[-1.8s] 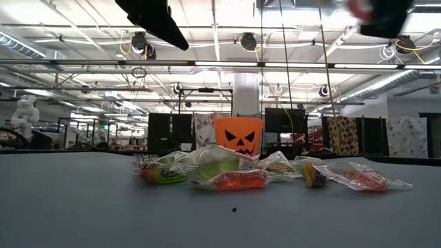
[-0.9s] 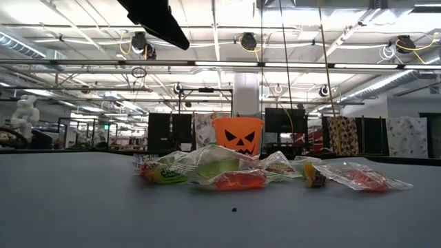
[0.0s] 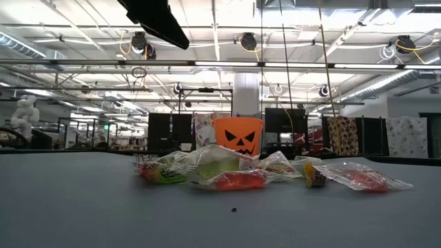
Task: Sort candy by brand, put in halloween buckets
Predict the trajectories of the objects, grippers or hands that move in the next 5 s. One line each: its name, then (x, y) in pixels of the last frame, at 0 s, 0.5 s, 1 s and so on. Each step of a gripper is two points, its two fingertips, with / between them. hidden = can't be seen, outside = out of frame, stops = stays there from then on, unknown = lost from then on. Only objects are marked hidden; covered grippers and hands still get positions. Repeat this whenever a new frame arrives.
red Jolly Rancher stick: (145, 168) (145, 168) (145, 168) (145, 168) (145, 168) (140, 170) (134, 173) (130, 174) stops
robot's left gripper: (187, 46)/(188, 43) (189, 44)/(189, 40) (196, 58)/(198, 52) (173, 115)/(171, 111) (169, 127)/(164, 125) (163, 144)/(156, 146) (175, 172)/(169, 179) (171, 141)/(169, 143) (198, 143)/(197, 145) (214, 159)/(210, 163) (211, 170)/(208, 171)
robot's right gripper: outside outside/(333, 5) (267, 58)/(268, 57) (261, 114)/(258, 112) (261, 123)/(258, 122) (269, 122)/(266, 122) (271, 123)/(267, 122) (268, 122)/(265, 121) (283, 127)/(279, 127) (292, 130)/(286, 130) (300, 132)/(295, 132)

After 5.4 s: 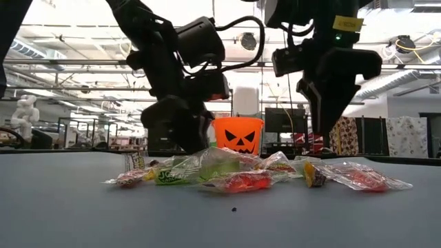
flat green candy stick: hidden (196, 130) hidden hidden hidden (166, 3) (164, 12) (178, 11) hidden hidden hidden
robot's left gripper: (207, 165)/(206, 165) (182, 128)/(182, 128) (175, 63)/(175, 62) outside outside outside (161, 15)/(161, 15) (161, 13)/(162, 13) (207, 49)/(208, 49) (224, 107)/(228, 107) (222, 69)/(229, 65)
robot's right gripper: (323, 136)/(318, 135) (323, 136)/(317, 135) (310, 108)/(306, 110) (296, 92)/(293, 94) (295, 92)/(292, 94) (287, 93)/(285, 94) (287, 94)/(285, 95) (288, 94)/(285, 95) (318, 99)/(315, 99) (319, 70)/(316, 73) (315, 67)/(312, 68)

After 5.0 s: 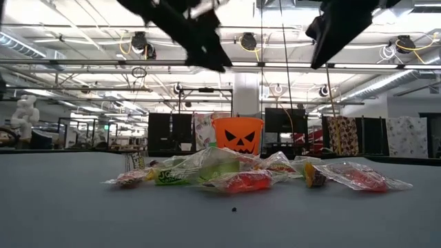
red candy stick in clear wrapper: hidden hidden hidden hidden hidden (302, 143) (296, 39) (270, 28) (272, 32) stops
robot's left gripper: (222, 69)/(229, 65) (185, 61)/(183, 54) (180, 67)/(178, 60) (183, 65)/(181, 58) (183, 65)/(180, 58) (182, 65)/(180, 58) (183, 64)/(181, 58) (187, 61)/(186, 55) (189, 58)/(188, 52) stops
robot's right gripper: (315, 67)/(312, 68) (295, 108)/(292, 109) (300, 153)/(288, 150) (295, 176)/(282, 173) (291, 177)/(286, 176) (310, 143)/(309, 143) (305, 47)/(304, 48) (277, 32)/(277, 31) (284, 26)/(284, 26) (281, 39)/(281, 39) (286, 33)/(286, 33)

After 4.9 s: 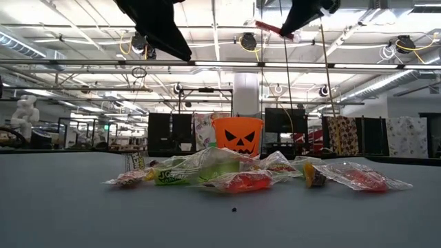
red candy stick in clear wrapper: (274, 30) (284, 40) (286, 41) (273, 37) (251, 70) hidden hidden hidden hidden hidden hidden
robot's left gripper: (189, 59)/(190, 54) (189, 58)/(190, 53) (198, 49)/(199, 43) (206, 38)/(208, 32) (205, 39)/(208, 34) (203, 42)/(206, 37) (181, 63)/(178, 54) (164, 110)/(153, 109) (155, 159)/(139, 166) (163, 164)/(140, 174) (157, 168)/(146, 173)
robot's right gripper: (282, 35)/(282, 35) (299, 41)/(299, 41) (294, 65)/(295, 65) (274, 31)/(274, 32) (250, 83)/(251, 83) (237, 108)/(244, 109) (249, 40)/(255, 49) (266, 27)/(267, 38) (266, 24)/(267, 35) stops

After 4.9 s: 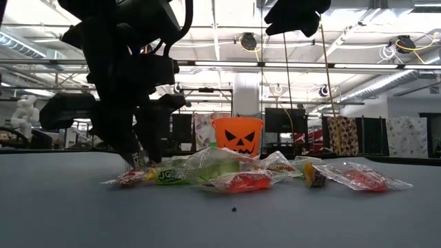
small brown wrapped candy: (154, 165) (155, 163) (174, 80) hidden hidden hidden hidden hidden hidden hidden hidden
robot's left gripper: (158, 168)/(144, 173) (159, 167)/(153, 170) (195, 72)/(191, 72) outside outside outside outside outside outside outside outside

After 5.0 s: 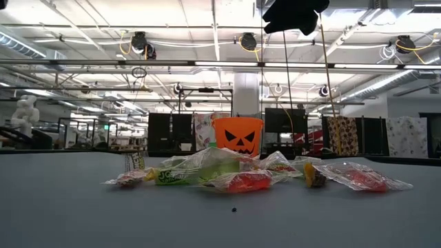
red Jolly Rancher stick: (130, 174) (130, 174) (130, 174) (129, 175) (129, 165) (146, 115) (209, 4) (209, 8) (209, 11) (216, 35) (220, 50)
robot's left gripper: outside (125, 30)/(110, 16) (139, 134)/(128, 131) (141, 164)/(131, 163) (136, 176)/(129, 175) (144, 76)/(144, 75) outside outside outside (209, 8)/(209, 8) (217, 74)/(217, 74)
robot's right gripper: (264, 21)/(264, 31) (264, 21)/(264, 31) (266, 24)/(267, 34) (266, 24)/(267, 34) (266, 24)/(267, 34) (266, 25)/(267, 35) (265, 28)/(266, 37) (261, 46)/(262, 54) (264, 48)/(264, 56) (270, 37)/(269, 47) (283, 8)/(281, 19)

